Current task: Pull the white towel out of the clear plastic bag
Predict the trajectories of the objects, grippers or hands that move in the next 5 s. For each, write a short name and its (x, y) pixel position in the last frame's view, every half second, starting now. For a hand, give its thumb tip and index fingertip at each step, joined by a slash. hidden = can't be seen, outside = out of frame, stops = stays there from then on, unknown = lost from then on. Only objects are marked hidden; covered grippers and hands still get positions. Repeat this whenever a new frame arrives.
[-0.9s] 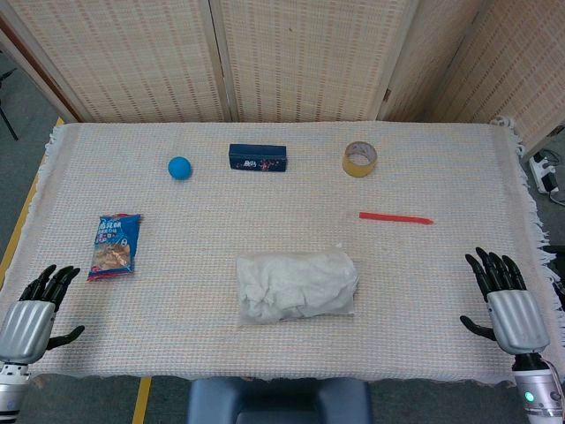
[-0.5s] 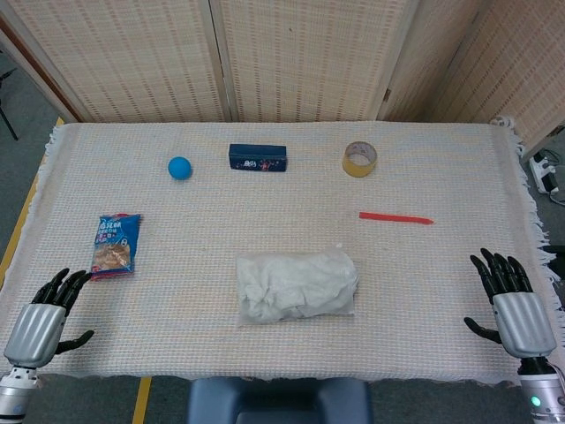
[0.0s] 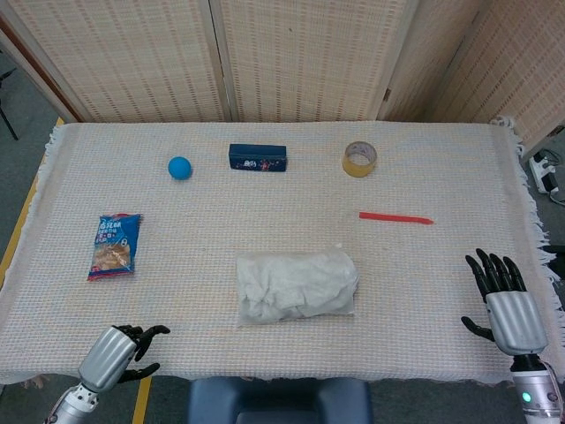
left robot hand: (159, 365)/(169, 331) (210, 356)/(214, 342) (224, 348)/(233, 326) (240, 339)/(244, 320) (246, 332)/(251, 315) (246, 325)/(251, 311) (244, 322)/(247, 314) (243, 321)/(245, 316) (241, 319)/(243, 315) (239, 317)/(241, 312) (236, 313)/(238, 309)
right robot hand: (463, 318)/(467, 257) (461, 317)/(463, 257) (462, 316)/(465, 255) (463, 316)/(466, 254) (463, 317)/(466, 255) (460, 320)/(461, 257) (456, 322)/(456, 260) (426, 310)/(421, 262) (378, 295)/(369, 263) (352, 289)/(346, 266) (350, 285)/(349, 273)

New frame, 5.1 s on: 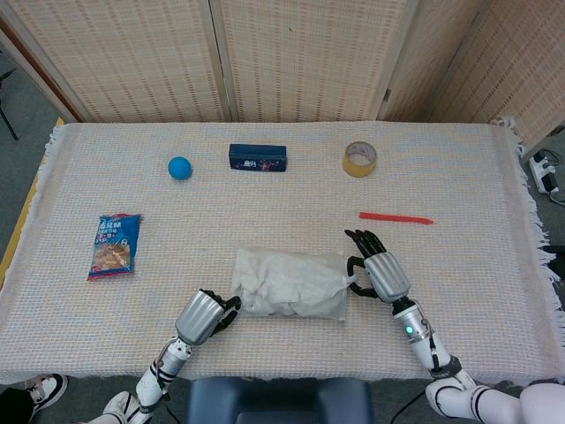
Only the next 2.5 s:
clear plastic bag: (289, 284) (286, 282) (257, 268) (226, 260) (219, 260) (219, 260)
white towel: (291, 284) (295, 285) (335, 279) (372, 267) (383, 262) (383, 262)
left robot hand: (236, 313)/(237, 308) (225, 303)/(227, 299) (198, 285)/(198, 281) (170, 281)/(171, 274) (166, 292)/(170, 267) (164, 304)/(168, 254)
right robot hand: (350, 284)/(350, 275) (367, 281)/(367, 270) (404, 260)/(405, 250) (443, 248)/(444, 234) (445, 255)/(442, 220) (439, 276)/(437, 219)

